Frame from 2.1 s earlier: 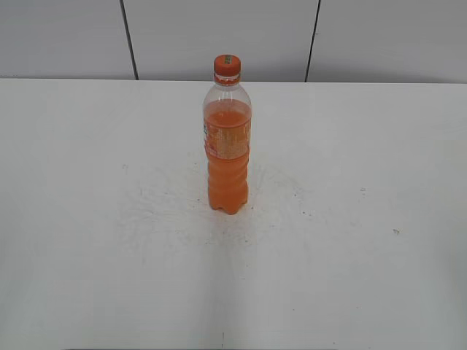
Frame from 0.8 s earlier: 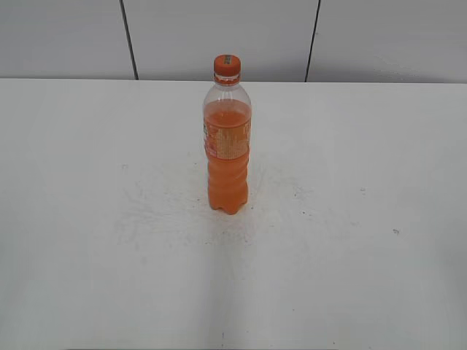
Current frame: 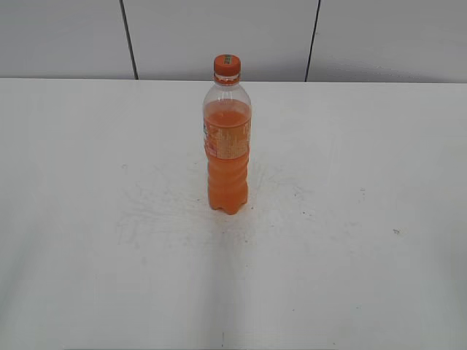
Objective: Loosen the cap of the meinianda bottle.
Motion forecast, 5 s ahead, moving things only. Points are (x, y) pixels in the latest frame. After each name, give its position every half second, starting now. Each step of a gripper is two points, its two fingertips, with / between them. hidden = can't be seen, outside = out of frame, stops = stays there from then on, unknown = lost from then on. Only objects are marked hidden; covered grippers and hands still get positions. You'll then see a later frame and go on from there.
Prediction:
robot's left gripper: outside outside outside outside outside outside/(0, 42) (38, 68)/(68, 81) (111, 108)/(125, 124) (163, 137)/(168, 162) (204, 139)/(209, 169) (220, 141)/(224, 172)

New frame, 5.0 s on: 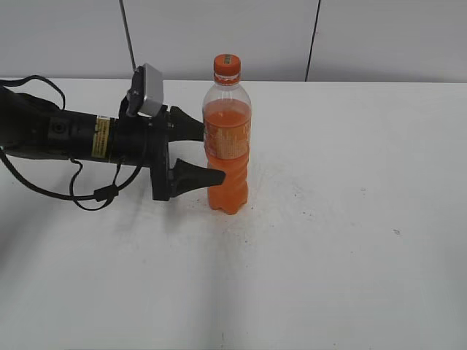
robot's left gripper: (220, 141)/(224, 172) (231, 139)/(240, 168) (237, 140)/(247, 168) (239, 144)/(246, 165) stops
robot's right gripper: outside outside outside outside outside outside outside outside (437, 49)/outside (301, 17)/(335, 8) (221, 32)/(256, 21)

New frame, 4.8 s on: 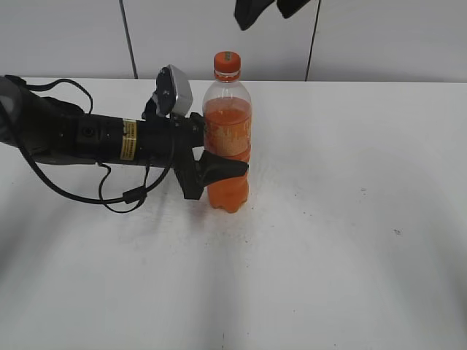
orange bottle cap: (227, 62) (227, 62) (227, 62) (227, 62) (227, 62) (227, 62) (226, 62) (225, 61) (224, 60) (233, 30) hidden
robot's right gripper: (245, 22)/(279, 12) (211, 56)/(244, 43) (214, 59)/(247, 45) (214, 59)/(246, 45) (214, 59)/(246, 46) (213, 64)/(243, 52) (217, 65)/(236, 57) (217, 65)/(233, 56) (226, 69)/(225, 51) (222, 31)/(224, 11) outside

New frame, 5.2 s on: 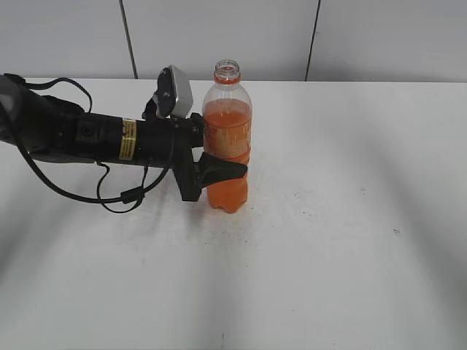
orange bottle cap: hidden hidden hidden hidden (385, 160) (376, 168) (367, 174) (363, 176) stops
robot's left gripper: (240, 147)/(247, 168) (240, 147)/(247, 168) (240, 146)/(247, 168) (240, 146)/(247, 168) (240, 146)/(247, 167) (240, 146)/(247, 167) (240, 146)/(247, 167) (240, 145)/(247, 169) (229, 147)/(236, 177) (178, 122)/(182, 153) outside/(77, 16)
robot's right gripper: outside outside (421, 114)/(440, 112) (393, 148)/(410, 146) (373, 166)/(388, 164) (366, 171)/(381, 170) (360, 178)/(386, 176) (360, 168)/(398, 165) (371, 140)/(409, 137) (396, 96)/(438, 90) (441, 55)/outside

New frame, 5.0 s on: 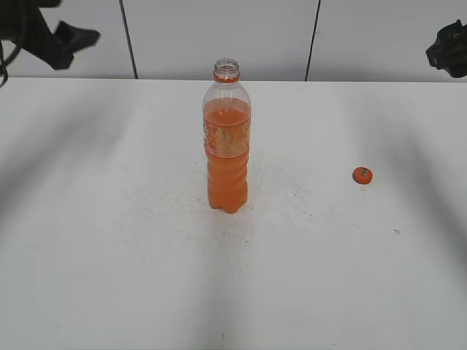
robot's left gripper: outside/(91, 25) outside outside outside outside outside stops
robot's right gripper: (439, 58)/outside outside outside outside outside outside outside stops

